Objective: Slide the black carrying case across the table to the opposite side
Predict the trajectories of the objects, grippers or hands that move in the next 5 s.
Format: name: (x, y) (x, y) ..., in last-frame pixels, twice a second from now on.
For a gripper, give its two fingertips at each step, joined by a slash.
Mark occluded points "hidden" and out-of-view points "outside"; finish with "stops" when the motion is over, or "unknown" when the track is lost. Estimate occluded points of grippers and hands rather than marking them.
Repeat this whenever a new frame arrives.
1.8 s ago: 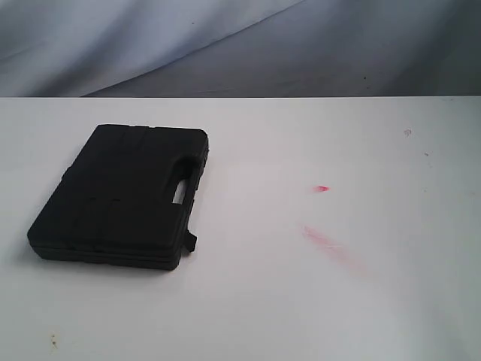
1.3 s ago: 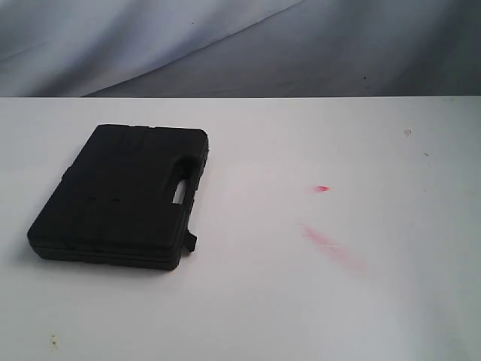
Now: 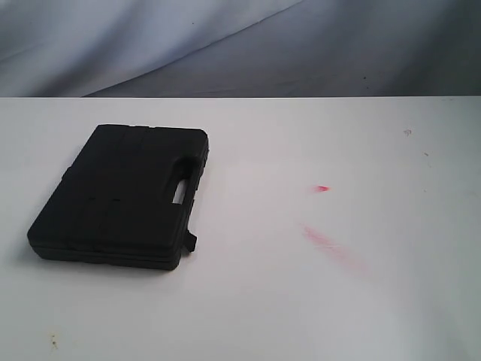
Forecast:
robot's left gripper: outside outside outside outside outside outside outside outside (133, 170)/(133, 170) (183, 169)/(184, 169) (189, 178)/(190, 178)

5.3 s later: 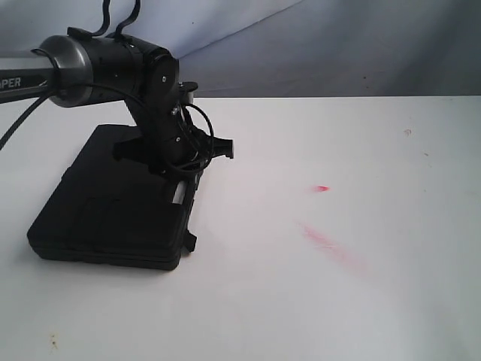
black carrying case: (124, 196) (124, 196) (124, 196) (124, 196) (128, 196) (150, 199) (177, 200) (206, 200) (207, 200) (208, 200) (212, 200)
robot's left gripper: (181, 182)/(199, 182) (181, 179)/(207, 179) (190, 188)/(206, 188) (188, 197)/(204, 198) (192, 198)/(203, 198) (213, 201)/(223, 200) (251, 197)/(262, 197) (270, 201)/(280, 200) (271, 201)/(281, 200) (271, 201)/(282, 200) (275, 200)/(286, 200)

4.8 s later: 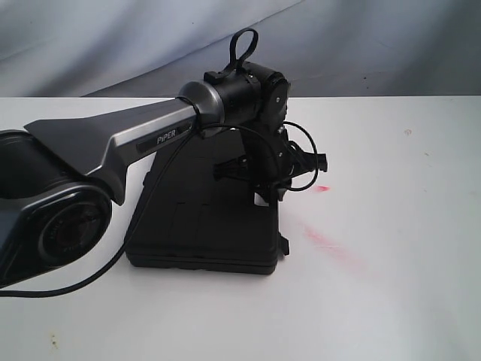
robot's left gripper: (275, 201)/(285, 200) (278, 199)/(288, 198) (276, 197)/(294, 196) (272, 188)/(290, 188) (271, 154)/(289, 154) (270, 88)/(290, 93) (302, 57)/(322, 66) (271, 52)/(292, 64) (160, 83)/(183, 99) outside/(8, 117) outside

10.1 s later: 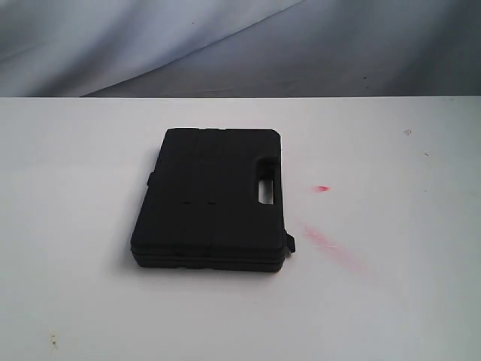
robot's right gripper: outside outside (446, 15)/(446, 15) (334, 87)/(334, 87) (282, 62)/(282, 62) outside outside outside (372, 11)/(372, 11) (364, 52)/(364, 52) (325, 115)/(325, 115)

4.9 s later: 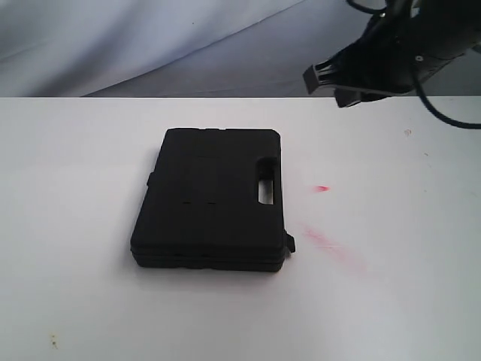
black carrying case: (215, 199) (215, 199) (215, 199) (215, 199) (215, 199) (215, 199) (215, 199) (217, 200) (222, 202) (271, 207) (329, 206)
robot's right gripper: (339, 101)/(339, 101) (291, 153)/(291, 153) (272, 169)/(293, 169) (269, 183)/(295, 182) (265, 188)/(288, 188) (266, 188)/(286, 188) (266, 188)/(286, 188) (270, 195)/(282, 196) (278, 195)/(290, 195) (324, 191)/(335, 190) (383, 195)/(395, 195)

